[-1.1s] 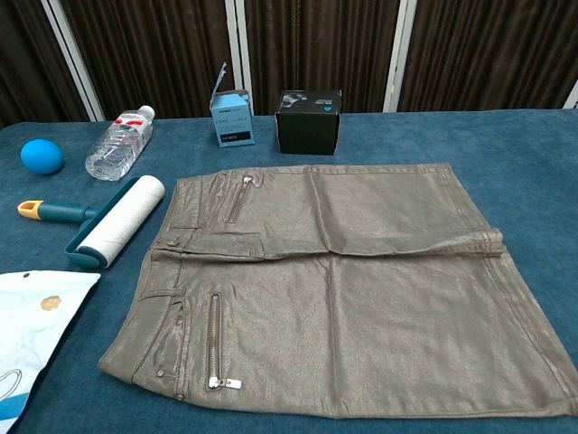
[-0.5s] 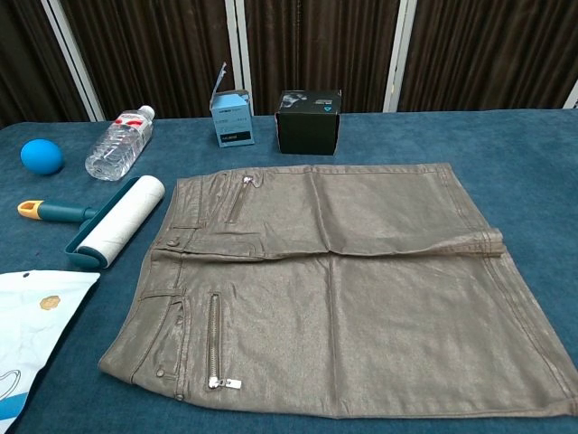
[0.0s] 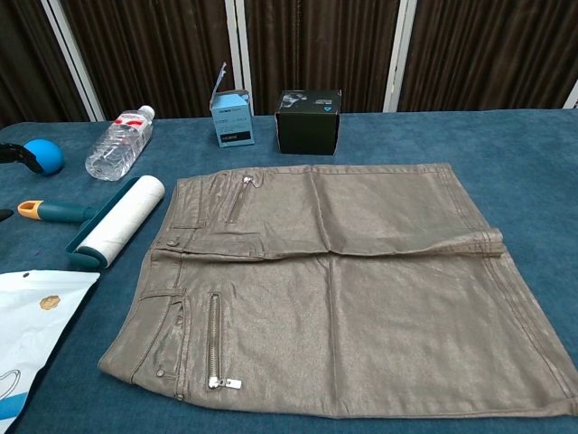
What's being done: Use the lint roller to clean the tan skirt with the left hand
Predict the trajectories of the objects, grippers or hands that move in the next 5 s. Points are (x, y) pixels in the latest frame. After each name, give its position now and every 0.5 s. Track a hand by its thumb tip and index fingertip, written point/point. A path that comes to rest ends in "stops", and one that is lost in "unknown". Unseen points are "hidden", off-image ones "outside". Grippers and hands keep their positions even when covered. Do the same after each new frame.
teal lint roller with white roll: (106, 220) (106, 220) (105, 219) (122, 195) (164, 189) (214, 206) (280, 237) (341, 280) (306, 266) (228, 230) (211, 226)
left robot hand: (13, 212)/(42, 172) (65, 222)/(89, 194) (78, 223)/(98, 201) (93, 195)/(109, 179) (135, 182)/(151, 170) (187, 189)/(204, 180) (253, 212)/(270, 204) (311, 250)/(330, 242) (275, 240)/(294, 232) (199, 212)/(217, 204) (183, 209)/(201, 202)

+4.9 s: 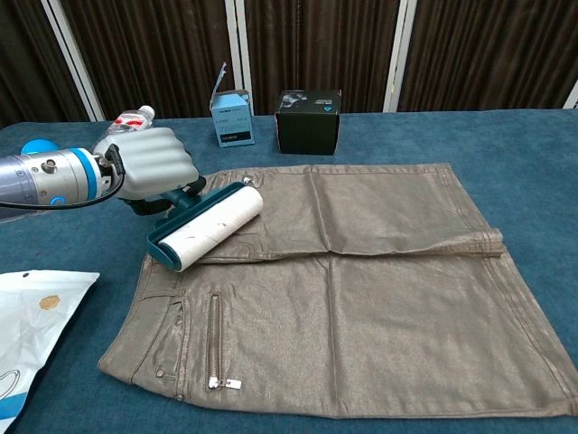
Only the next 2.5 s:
teal lint roller with white roll: (200, 220) (256, 252) (330, 305) (301, 281) (198, 238) (117, 220)
left robot hand: (171, 203)/(189, 196) (230, 231)/(250, 223) (304, 275)/(326, 269) (275, 254)/(296, 248) (171, 216)/(192, 209) (88, 205)/(107, 195)

